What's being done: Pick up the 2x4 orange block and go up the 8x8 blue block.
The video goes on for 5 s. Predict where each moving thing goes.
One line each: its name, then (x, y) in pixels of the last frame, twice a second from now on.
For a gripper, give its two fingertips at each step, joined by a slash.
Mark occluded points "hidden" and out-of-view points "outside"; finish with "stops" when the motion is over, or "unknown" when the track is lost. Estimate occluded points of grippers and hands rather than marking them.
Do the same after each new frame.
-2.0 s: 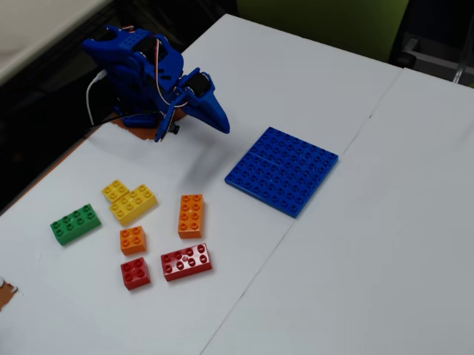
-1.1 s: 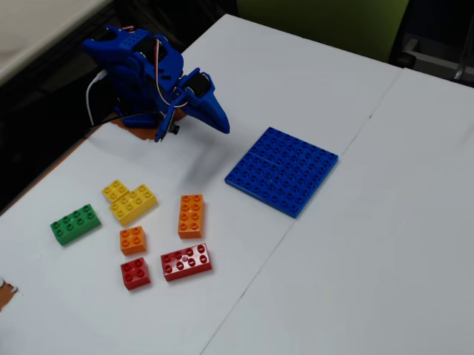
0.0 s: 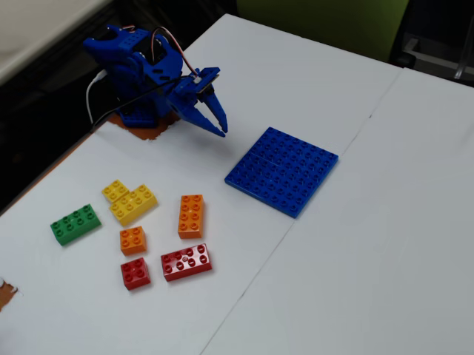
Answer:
orange 2x4 block: (191, 216) (191, 216) (191, 216) (191, 216) (191, 216) (191, 216) (191, 215) (212, 170) (256, 119) (276, 124) (283, 124)
gripper: (226, 144)/(226, 144) (214, 136)/(222, 129) (195, 151)/(211, 146) (182, 197)/(212, 192) (176, 213)/(206, 208) (178, 222)/(207, 216) (182, 222)/(200, 219) (201, 178)/(219, 172) (242, 127)/(259, 116) (269, 133)/(283, 121) (277, 133)/(289, 121)

